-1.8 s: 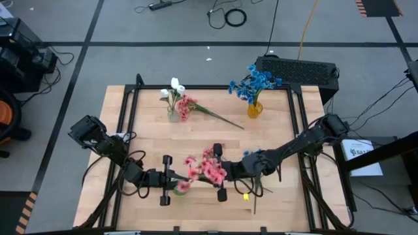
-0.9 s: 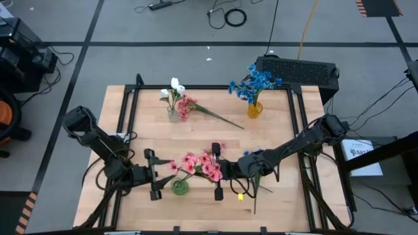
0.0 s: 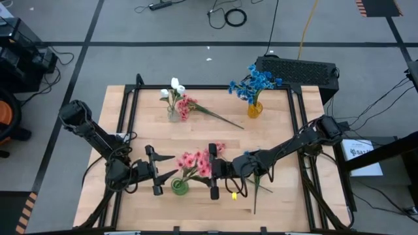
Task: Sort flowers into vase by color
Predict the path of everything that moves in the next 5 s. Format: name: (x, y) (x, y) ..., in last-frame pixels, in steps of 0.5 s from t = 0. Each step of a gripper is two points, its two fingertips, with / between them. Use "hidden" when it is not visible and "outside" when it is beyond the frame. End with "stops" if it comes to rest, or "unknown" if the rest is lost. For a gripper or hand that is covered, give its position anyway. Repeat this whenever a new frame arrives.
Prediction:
pink flower bunch: (226, 166) (226, 166) (226, 166) (226, 166) (225, 170) (225, 171) (224, 172) (222, 171) (221, 143) (224, 116) (213, 112)
robot's left gripper: (175, 158)/(178, 171) (174, 158)/(177, 171) (170, 161)/(172, 175) (170, 161)/(173, 174) (168, 162)/(170, 176) (168, 162)/(169, 175) (168, 162)/(170, 175) (170, 157)/(172, 170) (170, 156)/(173, 169) (165, 149)/(167, 162) (162, 141)/(162, 156)
robot's right gripper: (189, 177)/(189, 167) (206, 178)/(206, 164) (241, 174)/(247, 166) (241, 176)/(245, 168) (244, 178)/(246, 170) (241, 182)/(243, 175) (239, 185)/(241, 177) (238, 180)/(239, 180) (235, 163)/(235, 163) (232, 134)/(232, 134) (214, 125)/(214, 125)

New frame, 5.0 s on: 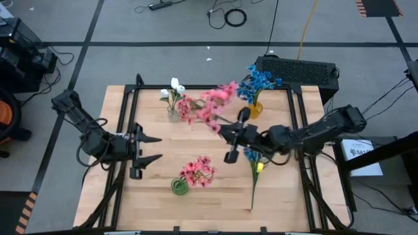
pink flower bunch: (213, 112) (179, 120) (167, 121) (165, 120) (162, 119) (154, 113) (150, 117) (155, 136) (163, 142) (170, 148) (172, 152)
robot's left gripper: (162, 141)/(162, 156) (169, 127)/(170, 142) (171, 119)/(171, 135) (180, 119)/(179, 135) (180, 123)/(180, 131) (171, 121)/(171, 121) (160, 131)/(160, 131) (160, 150)/(159, 150) (167, 156)/(167, 157) (173, 160)/(173, 160) (173, 163)/(173, 163)
robot's right gripper: (214, 125)/(214, 125) (191, 130)/(191, 130) (184, 129)/(184, 129) (182, 130)/(182, 130) (182, 130)/(182, 130) (185, 127)/(187, 121) (209, 140)/(211, 131) (221, 147)/(224, 139) stops

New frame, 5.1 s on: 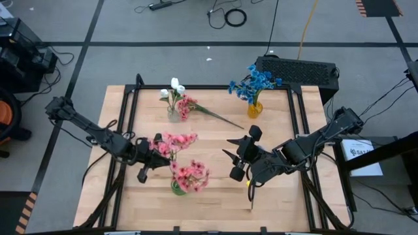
pink flower bunch: (172, 153) (175, 156) (175, 162) stops
pink flower bunch: (201, 111) (201, 111) (201, 111) (201, 111) (201, 111) (201, 111) (200, 111) (200, 112) (201, 117) (204, 124) (210, 129)
robot's left gripper: (174, 163)/(173, 163) (177, 164)/(175, 170) (176, 163)/(172, 175) (165, 152)/(160, 165) (162, 149)/(156, 162) (163, 150)/(157, 163) (164, 150)/(158, 164) stops
robot's right gripper: (223, 149)/(227, 141) (223, 149)/(227, 141) (223, 150)/(227, 142) (221, 140)/(225, 133) (213, 131)/(216, 123) (213, 124)/(215, 117) (214, 118)/(216, 111) (213, 121)/(215, 115) (214, 121)/(214, 121) (218, 131)/(218, 131) (225, 139)/(225, 139)

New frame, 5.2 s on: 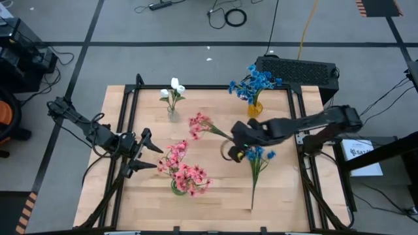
pink flower bunch: (189, 181) (189, 181) (189, 181) (189, 181) (189, 181) (189, 181) (189, 181) (189, 181) (184, 187) (178, 193) (179, 193)
pink flower bunch: (214, 132) (214, 123) (206, 140) (199, 157) (187, 178) (177, 186) (175, 185) (175, 185) (142, 196) (104, 210) (71, 205)
robot's left gripper: (163, 153)/(157, 167) (153, 141)/(146, 156) (152, 139)/(145, 155) (161, 148)/(155, 165) (174, 160)/(169, 178) (193, 172)/(189, 192) (200, 165)/(197, 187) (200, 173)/(198, 184) (187, 182)/(187, 183) (138, 213)/(138, 213) (112, 208)/(112, 209)
robot's right gripper: (232, 141)/(233, 141) (238, 140)/(238, 140) (212, 150)/(212, 150) (213, 163)/(213, 163) (209, 175)/(209, 175) (199, 178)/(199, 178) (199, 177)/(199, 177) (199, 177)/(199, 177) (203, 183)/(206, 175) (216, 185)/(222, 171) (213, 184)/(220, 169)

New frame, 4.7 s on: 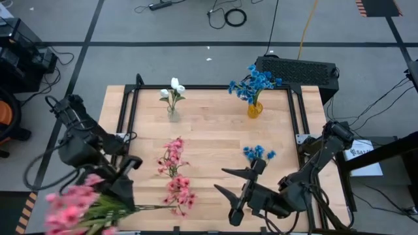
pink flower bunch: (95, 209) (54, 202) (95, 218) (126, 204) (135, 195) (145, 188) (155, 186) (159, 186) stops
robot's left gripper: (136, 211)/(136, 212) (104, 210)/(103, 210) (119, 216)/(119, 217) (148, 202)/(147, 203) (154, 190)/(153, 191) (161, 187)/(160, 188) (170, 173)/(165, 183) (156, 163)/(150, 175) (154, 152)/(150, 164) stops
robot's right gripper: (215, 184)/(222, 169) (213, 184)/(219, 170) (213, 184)/(220, 169) (213, 184)/(219, 170) (212, 183)/(218, 169) (211, 181)/(217, 167) (210, 181)/(217, 167) (223, 177)/(231, 165) (238, 180)/(246, 172) (254, 178)/(265, 173) (251, 175)/(263, 172)

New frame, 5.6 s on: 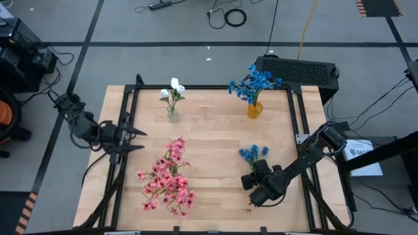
blue flower bunch: (253, 166) (246, 162) (268, 116) (280, 106) (261, 103) (259, 104) (249, 111) (234, 121) (235, 119) (234, 117) (232, 117)
robot's left gripper: (148, 136)/(146, 148) (147, 134)/(145, 146) (145, 128)/(143, 141) (139, 122)/(138, 135) (143, 118)/(143, 132) (173, 127)/(172, 143) (205, 125)/(202, 140) (215, 123)/(214, 140) (216, 130)/(215, 138) (209, 131)/(209, 131) (201, 132)/(200, 133)
robot's right gripper: (253, 173)/(258, 172) (250, 165)/(250, 165) (265, 124)/(265, 123) (276, 112)/(276, 112) (263, 115)/(263, 114) (258, 103)/(258, 102) (234, 122)/(234, 122) (223, 127)/(223, 127) (222, 124)/(222, 124) (216, 124)/(217, 120) (210, 131)/(212, 119)

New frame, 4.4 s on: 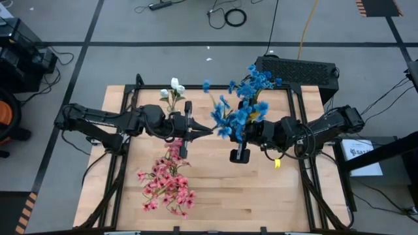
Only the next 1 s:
robot's left gripper: (213, 131)/(213, 132) (201, 132)/(201, 132) (200, 133)/(200, 134)
robot's right gripper: (220, 121)/(220, 120) (211, 133)/(212, 121) (209, 130)/(210, 121)

